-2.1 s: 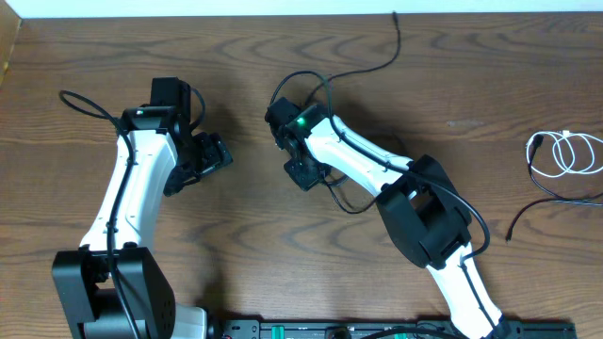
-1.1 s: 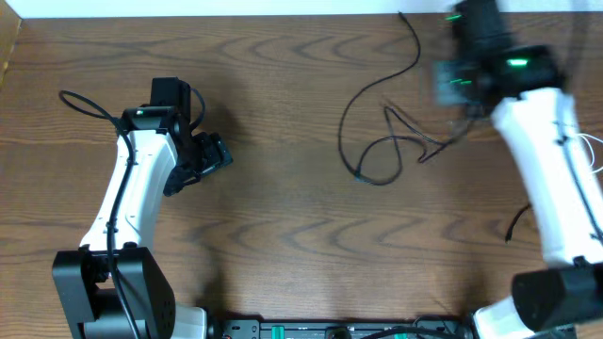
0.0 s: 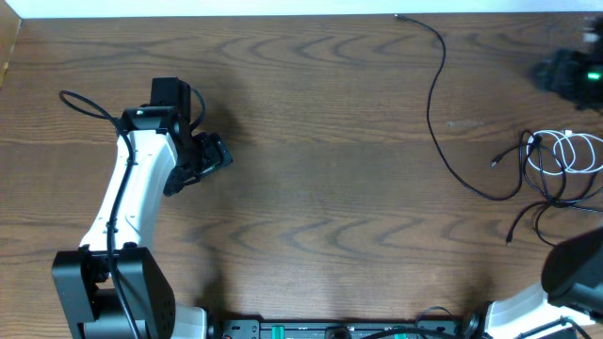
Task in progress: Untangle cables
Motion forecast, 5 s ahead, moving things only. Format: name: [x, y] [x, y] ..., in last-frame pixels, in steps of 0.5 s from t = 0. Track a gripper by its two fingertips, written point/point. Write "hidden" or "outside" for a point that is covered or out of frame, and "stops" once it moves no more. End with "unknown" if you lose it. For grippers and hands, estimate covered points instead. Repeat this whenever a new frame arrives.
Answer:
long black cable: [511, 157] [511, 157] [511, 157] [511, 157] [511, 157] [511, 157] [518, 160] [537, 168] [555, 175] [551, 159] [542, 155]
robot's left gripper: [184, 183]/[222, 163] [183, 183]/[222, 163] [181, 179]/[220, 159] [195, 165]/[237, 155] [207, 163]/[249, 155] [207, 163]/[249, 156] [207, 164]/[249, 156] [206, 164]/[248, 156] [206, 164]/[248, 156] [206, 164]/[248, 157] [210, 150]/[253, 143]
robot's right gripper: [525, 71]/[553, 81] [426, 101]/[446, 101] [421, 82]/[448, 84] [415, 94]/[439, 98] [420, 91]/[445, 96] [424, 96]/[443, 100] [426, 100]/[426, 100] [537, 60]/[537, 60] outside outside [488, 120]/[522, 125]

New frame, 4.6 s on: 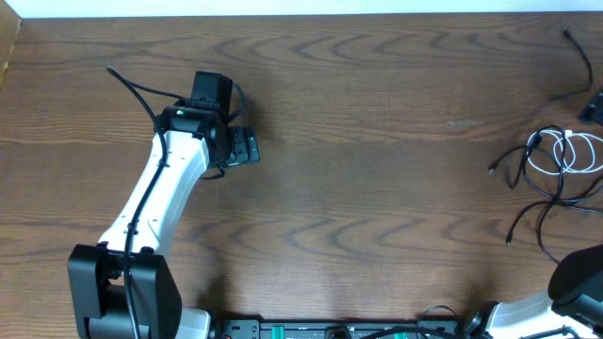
robot's left gripper: [206, 160]/[249, 152] [207, 163]/[251, 156] [196, 194]/[243, 188] [178, 201]/[228, 195] stops
robot's right gripper: [587, 114]/outside [483, 125]/[518, 129] [472, 153]/[519, 154] [470, 193]/[527, 192] [469, 199]/[525, 198] [467, 176]/[530, 163] [460, 183]/[526, 171] [449, 186]/[508, 176] [442, 193]/[496, 184] [449, 192]/[504, 185] [449, 192]/[504, 185]

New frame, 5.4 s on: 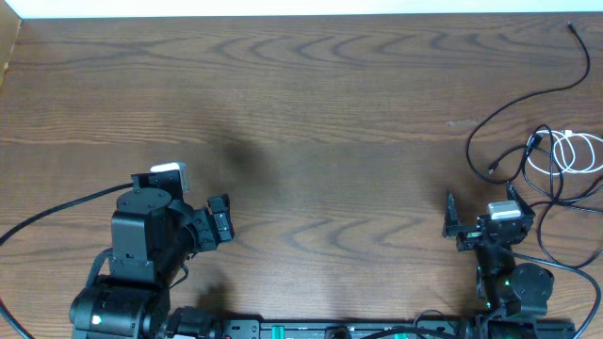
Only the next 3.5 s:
robot's left gripper: [177, 203]/[227, 198] [170, 210]/[221, 205] [185, 202]/[231, 201] [188, 183]/[236, 189] [186, 189]/[233, 194] stops

